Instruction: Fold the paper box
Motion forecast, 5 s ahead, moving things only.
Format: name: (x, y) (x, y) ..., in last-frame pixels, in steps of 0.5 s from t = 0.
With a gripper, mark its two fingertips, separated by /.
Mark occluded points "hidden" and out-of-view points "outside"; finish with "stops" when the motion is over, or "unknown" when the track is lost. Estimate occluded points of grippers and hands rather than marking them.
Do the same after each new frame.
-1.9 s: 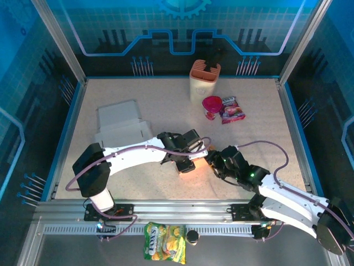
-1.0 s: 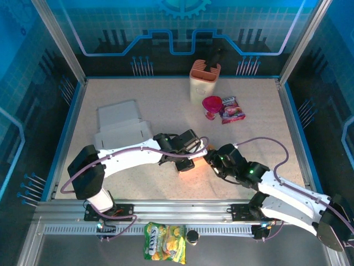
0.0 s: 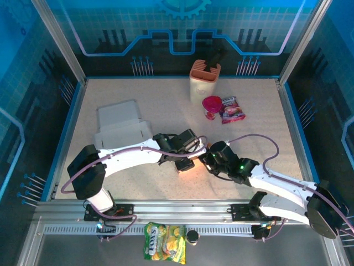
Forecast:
robot's right gripper: (199, 155)/(203, 161) (212, 150)/(219, 155) (214, 145)/(220, 145) (209, 150)/(215, 149) (209, 150)/(213, 149) (210, 150)/(212, 149) (211, 149)/(211, 149) (210, 149)/(211, 149) (209, 147)/(210, 147) (211, 150)/(211, 150) (211, 151)/(212, 151)

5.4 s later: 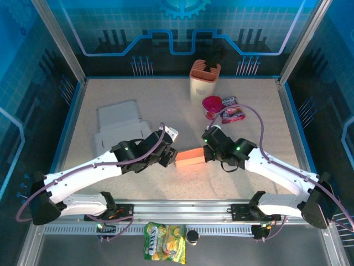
robot's left gripper: (166, 147)/(174, 152) (164, 155)/(171, 159) (166, 153)/(171, 156) (170, 153)/(171, 153) (174, 152)/(174, 152) (176, 155)/(176, 155) (176, 155)/(176, 155) (176, 155)/(176, 155) (175, 157)/(175, 157) stops
robot's right gripper: (210, 150)/(210, 149) (210, 150)/(210, 150) (210, 150)/(210, 150) (210, 150)/(210, 150) (210, 150)/(211, 150) (210, 150)/(211, 150) (210, 150)/(211, 150) (210, 150)/(211, 150) (210, 150)/(210, 150) (208, 152)/(213, 151) (207, 151)/(220, 157)

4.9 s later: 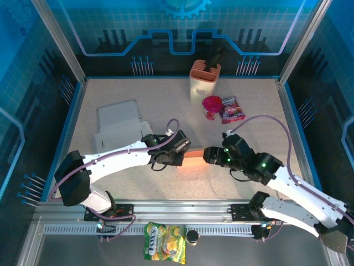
orange paper box: (192, 157) (193, 158) (194, 158) (194, 158) (194, 158) (195, 158) (196, 158) (196, 161) (200, 163) (208, 163) (215, 163)
robot's left gripper: (176, 159)/(176, 159) (175, 159)/(176, 159) (176, 159)/(176, 159) (170, 158)/(179, 159) (172, 156)/(180, 156) (176, 156)/(180, 156) (178, 156)/(180, 156) (181, 159)/(183, 159) (184, 169)/(187, 169) (182, 171)/(190, 171) (192, 172)/(198, 171)
robot's right gripper: (206, 153)/(221, 155) (207, 147)/(212, 160) (208, 150)/(211, 161) (209, 153)/(211, 161) (210, 154)/(212, 161) (210, 155)/(211, 161) (207, 153)/(212, 169) (202, 148)/(206, 164) (206, 150)/(211, 165) (216, 160)/(225, 172) (217, 159)/(229, 164)

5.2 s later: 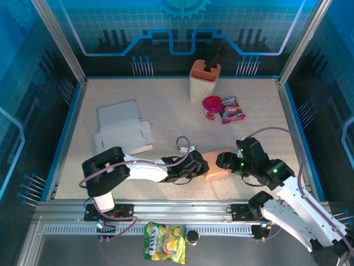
orange paper box: (218, 163) (239, 157) (242, 156) stops
white cardboard box blank: (122, 131) (122, 131) (122, 131) (133, 135) (145, 139) (154, 142) (159, 144) (164, 145) stops
robot's left gripper: (202, 168)/(206, 167) (225, 160)/(229, 159) (172, 139)/(178, 136) (122, 150)/(126, 146) (144, 157)/(145, 156) (167, 164)/(167, 163) (168, 155)/(171, 153) (134, 148)/(138, 144) (140, 154)/(144, 151) stops
robot's right gripper: (218, 160)/(230, 165) (228, 162)/(240, 166) (218, 164)/(229, 166) (199, 172)/(210, 170) (193, 171)/(205, 170) (194, 171)/(206, 170) (192, 169)/(204, 170) (183, 167)/(194, 172) (174, 166)/(183, 173) (176, 163)/(183, 170) (177, 160)/(182, 167)

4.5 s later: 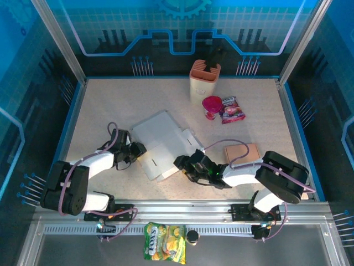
robot's left gripper: (141, 154)/(145, 151) (142, 154)/(145, 151) (142, 154)/(145, 151) (142, 154)/(145, 151) (142, 154)/(145, 151) (142, 154)/(145, 151) (139, 150)/(144, 146) (144, 151)/(149, 148) (150, 155)/(156, 153) (155, 160)/(161, 158) (160, 158)/(161, 157)
robot's right gripper: (176, 162)/(183, 170) (177, 160)/(182, 167) (178, 161)/(182, 166) (181, 158)/(183, 161) (183, 155)/(185, 158) (187, 150)/(190, 154) (187, 146)/(190, 150) (185, 142)/(191, 146) (181, 142)/(187, 145) (184, 145)/(191, 148) (185, 144)/(191, 147)

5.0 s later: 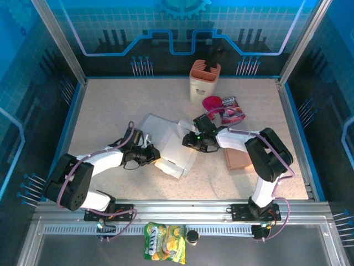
white cardboard box blank: (167, 144) (169, 139) (167, 137) (169, 134) (171, 133) (175, 130) (182, 127) (188, 138) (189, 142) (190, 147) (191, 147)
robot's left gripper: (160, 158)/(161, 157) (160, 146)/(160, 146) (158, 142)/(159, 142) (158, 141)/(158, 141) (157, 141)/(158, 141) (155, 144)/(159, 139) (140, 137)/(146, 132) (138, 143)/(144, 139) (141, 151)/(146, 149) (148, 154)/(152, 152) (152, 153)/(156, 152)
robot's right gripper: (185, 144)/(191, 147) (194, 137)/(204, 143) (190, 138)/(195, 147) (189, 135)/(191, 139) (192, 134)/(192, 136) (194, 132)/(194, 132) (188, 121)/(188, 121) (181, 123)/(181, 124) (185, 126)/(185, 127) (184, 131)/(184, 131) (183, 131)/(184, 131)

